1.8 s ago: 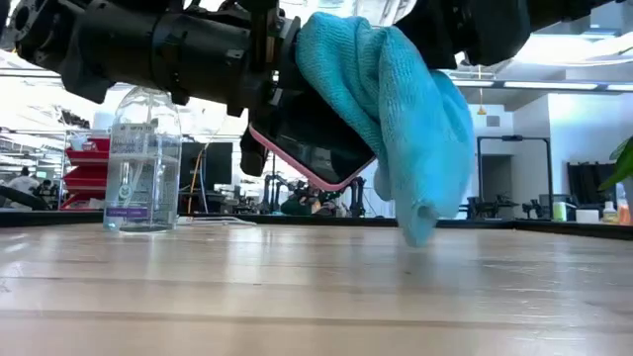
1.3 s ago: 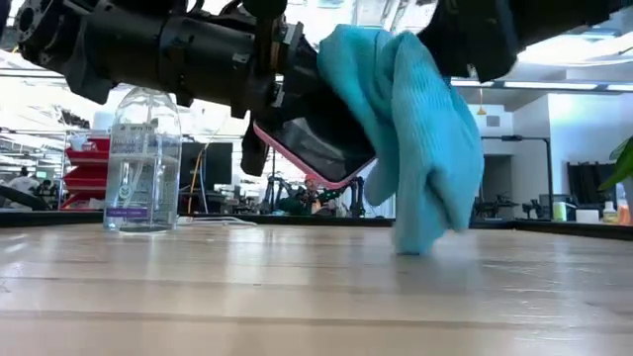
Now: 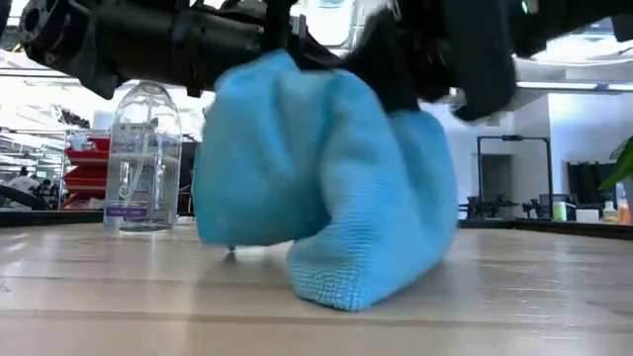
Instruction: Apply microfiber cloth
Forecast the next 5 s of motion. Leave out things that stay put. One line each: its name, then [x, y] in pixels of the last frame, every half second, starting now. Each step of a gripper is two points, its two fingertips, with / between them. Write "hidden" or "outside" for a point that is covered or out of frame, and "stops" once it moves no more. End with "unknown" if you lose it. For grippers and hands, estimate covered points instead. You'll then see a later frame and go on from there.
blue microfiber cloth: [326, 182] [343, 195] [349, 201] [315, 178] [341, 163] [322, 186] [346, 179] [339, 179] [358, 162] [373, 153] [376, 170]
left gripper: [374, 79]/[366, 86] [376, 85]/[368, 92] [377, 88]/[369, 95] [371, 83]/[363, 90] [372, 77]/[364, 84] [374, 85]/[366, 92] [377, 80]/[369, 87] [376, 79]/[368, 86] [379, 68]/[371, 75] [382, 57]/[374, 64] [384, 52]/[376, 59]
right gripper: [295, 91]/[302, 79] [315, 115]/[321, 102] [324, 126]/[329, 113] [289, 87]/[295, 75] [341, 79]/[346, 67] [305, 94]/[311, 82] [328, 89]/[334, 77] [329, 80]/[335, 68] [352, 64]/[358, 53] [366, 54]/[371, 44] [365, 64]/[371, 54]

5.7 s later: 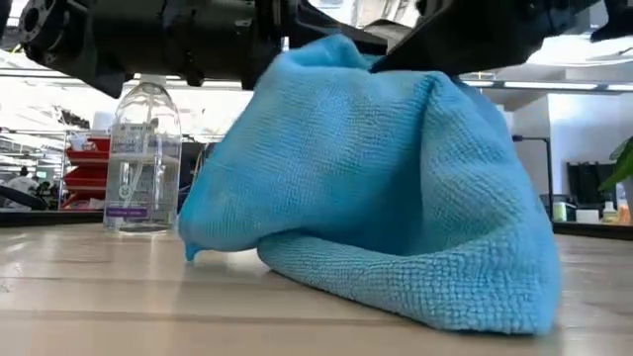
blue microfiber cloth: [381, 193] [356, 182] [373, 175] [411, 173] [455, 155] [504, 125] [492, 141] [479, 156] [482, 161] [456, 201] [434, 228]
smartphone in pink case: [358, 89] hidden [360, 75] [359, 73] [359, 69] [360, 64] [368, 70] [369, 90] [329, 133] [274, 91] [225, 32]
left gripper: [387, 45]/[378, 53] [385, 43]/[376, 51] [385, 38]/[377, 46] [385, 35]/[377, 43] [384, 33]/[376, 41] [385, 30]/[376, 38] [391, 36]/[383, 44] [388, 57]/[380, 64] [352, 104]/[343, 112] [305, 71]/[294, 78] [251, 13]/[241, 16]
right gripper: [364, 79]/[370, 69] [346, 68]/[352, 58] [377, 55]/[383, 45] [406, 45]/[412, 35] [428, 28]/[435, 21] [463, 5]/[470, 4] outside outside [438, 12]/[439, 7] [432, 90]/[424, 74] outside

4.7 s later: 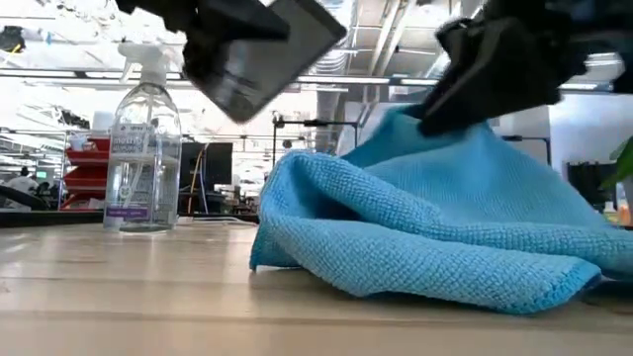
blue microfiber cloth: [440, 222] [430, 232] stops
smartphone in pink case: [259, 49] [203, 20] [178, 0] [228, 51] [270, 48] [341, 78] [361, 90] [371, 90] [349, 78] [321, 69] hidden
left gripper: [289, 33]/[277, 40] [226, 0]/[218, 0] [193, 0]/[186, 0] [269, 46]/[259, 20] [285, 36]/[266, 13] [301, 52]/[289, 43] [318, 99]/[324, 87] [338, 116]/[340, 103] [349, 119]/[337, 107] [321, 98]/[313, 89] outside
right gripper: [423, 133]/[413, 114] outside [316, 12]/[321, 0] [265, 32]/[272, 0] [353, 61]/[345, 28] [414, 87]/[409, 58] [431, 90]/[420, 61] [447, 88]/[436, 61] [455, 86]/[440, 71] [390, 78]/[371, 75] [231, 54]/[230, 53]

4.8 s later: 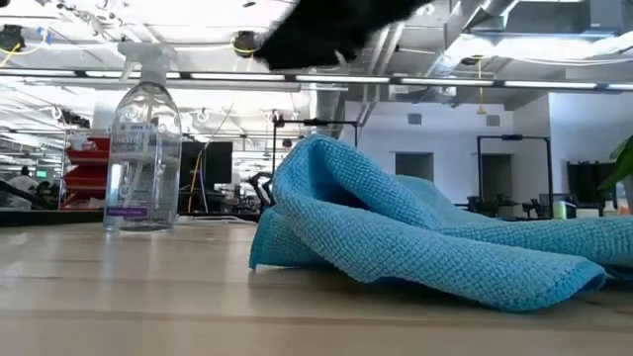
smartphone in pink case: hidden hidden hidden hidden hidden hidden [154, 11] [174, 28] [194, 44] [240, 64] [276, 64]
clear spray bottle: [143, 146] [143, 146] [143, 146] [143, 146] [207, 134] [287, 120] [332, 111] [327, 112] [321, 113] [316, 114] [313, 114]
left gripper: outside outside outside outside outside outside [171, 16]/[163, 11] [188, 43]/[179, 37] [204, 70]/[195, 64] [250, 90]/[242, 84] [286, 87]/[280, 82]
right gripper: [269, 68]/[253, 54] [173, 34]/[196, 52] [135, 45]/[168, 69] [138, 61]/[156, 69] [204, 42]/[218, 45] [284, 16]/[297, 17] [329, 0]/[342, 0] [323, 0]/[337, 0] [318, 0]/[332, 0] [314, 0]/[328, 0] [310, 0]/[325, 4]

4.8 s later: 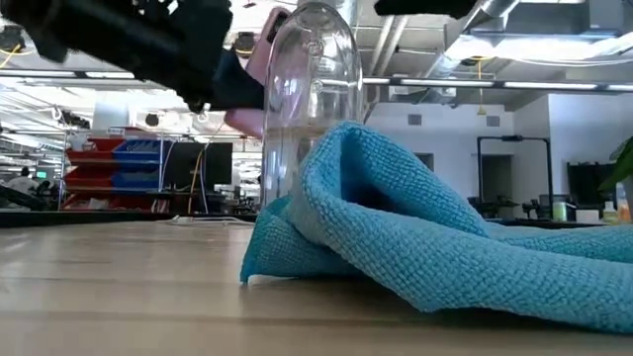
blue microfiber cloth: [437, 239] [437, 239] [437, 239] [437, 239] [447, 238] [473, 235] [499, 231] [511, 229] [501, 229] [491, 229] [490, 229]
smartphone in pink case: [272, 77] [283, 44] [289, 41] [296, 37] [290, 31] [267, 21] [244, 11] [240, 13] [265, 33] [290, 53] [294, 57]
clear spray bottle: [313, 115] [313, 113] [314, 113] [315, 114] [322, 114] [340, 112] [357, 110] [385, 113] [427, 124] [468, 134] [478, 141]
left gripper: [282, 101]/[275, 95] [293, 67]/[287, 62] [297, 65]/[291, 60] [302, 63]/[296, 58] [296, 55]/[289, 50] [274, 39]/[266, 34] [252, 23]/[243, 18] [250, 21]/[241, 17] [278, 42]/[269, 38] [307, 63]/[297, 59] [312, 66]/[302, 62]
right gripper: [312, 0]/[326, 0] [309, 0]/[322, 10] [298, 5]/[321, 11] [287, 11]/[319, 13] [294, 12]/[328, 12] [325, 7]/[351, 7] [357, 3]/[374, 3] [385, 4]/[398, 3] [409, 14]/[424, 12] [433, 24]/[450, 20] [442, 33]/[465, 34]

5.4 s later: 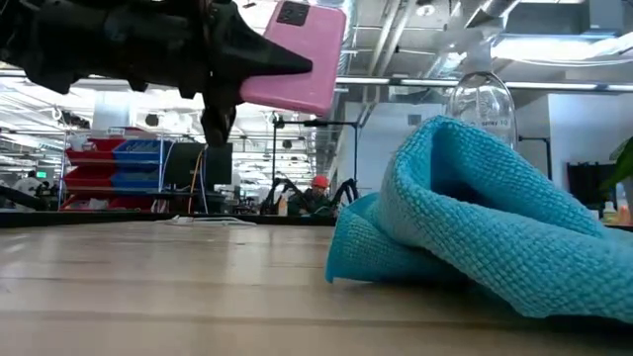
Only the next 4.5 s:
blue microfiber cloth: [490, 229] [484, 234] [400, 231] [278, 220] [257, 224] [305, 231] [289, 229] [270, 237] [232, 237] [228, 231]
smartphone in pink case: [294, 57] [276, 18] [254, 2] [234, 0] [227, 0] [219, 5] [234, 45] [265, 159] [245, 190] [277, 132]
left gripper: [312, 66]/[302, 62] [290, 26]/[281, 22] [268, 4]/[259, 1] [249, 0]/[241, 0] [241, 0]/[233, 0] [236, 6]/[228, 5] [244, 62]/[234, 55] [258, 187]/[253, 177] [206, 200]/[210, 193] [244, 142]/[243, 133]
right gripper: outside outside [400, 229]/[388, 221] [273, 220]/[266, 213] [240, 224]/[234, 217] [272, 207]/[266, 197] [343, 97]/[336, 79] [422, 38]/[413, 29] [433, 41]/[425, 32] [471, 103]/[462, 94]

